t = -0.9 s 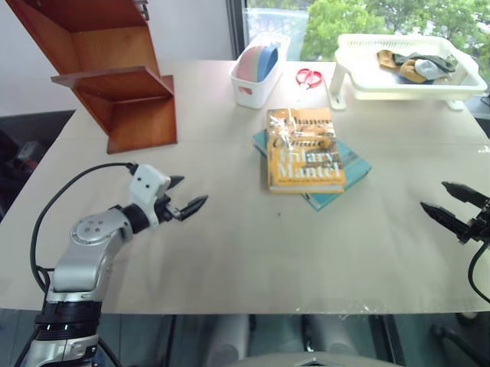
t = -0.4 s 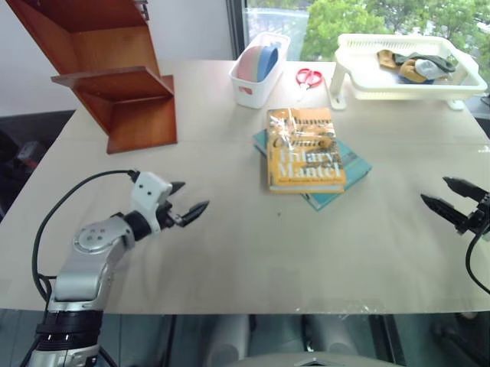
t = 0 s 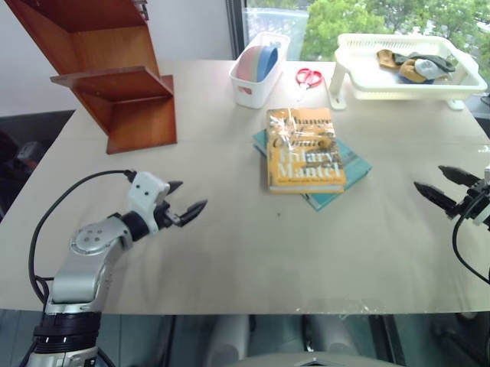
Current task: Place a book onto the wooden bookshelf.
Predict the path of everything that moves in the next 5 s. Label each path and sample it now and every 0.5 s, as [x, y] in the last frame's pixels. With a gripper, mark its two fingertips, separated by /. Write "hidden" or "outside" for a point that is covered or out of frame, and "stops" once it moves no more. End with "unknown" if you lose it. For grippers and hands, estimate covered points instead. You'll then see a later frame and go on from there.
orange hardcover book: [304, 149] [299, 149] [280, 165] [261, 182] [253, 190] [248, 190] [238, 187] [234, 186] [234, 185] [235, 177] [237, 140]
teal book: [312, 154] [306, 153] [288, 172] [271, 191] [262, 200] [261, 201] [267, 200] [269, 200] stops
left gripper: [183, 182]/[207, 200] [164, 162]/[189, 185] [157, 166]/[178, 193] [150, 169]/[167, 202] [150, 173]/[165, 206] [150, 174]/[165, 207] [160, 176]/[173, 196] [185, 180]/[187, 188] [207, 175]/[202, 182] [212, 161]/[207, 168] [209, 127]/[206, 135]
right gripper: [438, 166]/[414, 182] [375, 134]/[356, 141] [348, 153]/[332, 166] [322, 171]/[308, 191] [311, 175]/[301, 197] [296, 170]/[292, 199] [282, 163]/[280, 197] [317, 172]/[319, 217] [341, 177]/[348, 228] [348, 173]/[356, 224] [360, 149]/[367, 199]

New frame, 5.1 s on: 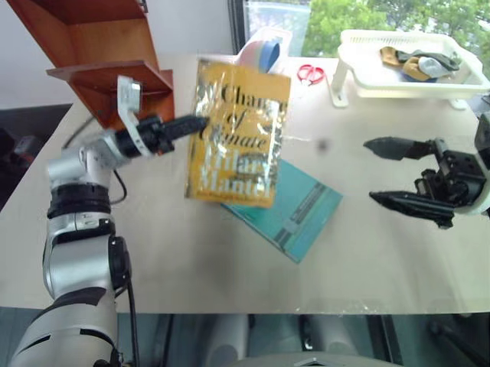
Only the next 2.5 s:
orange hardcover book: [237, 133] [207, 14] [153, 2] [107, 46] [109, 50] [110, 52]
left gripper: [209, 120]/[205, 128] [165, 0]/[170, 2] [126, 0]/[130, 0] [107, 29]/[112, 54] [90, 24]/[100, 67] [92, 44]/[124, 95]
right gripper: [363, 144]/[369, 194] [452, 52]/[469, 88] [473, 26]/[488, 65] [455, 23]/[482, 57] [459, 27]/[488, 61] [467, 50]/[488, 90]

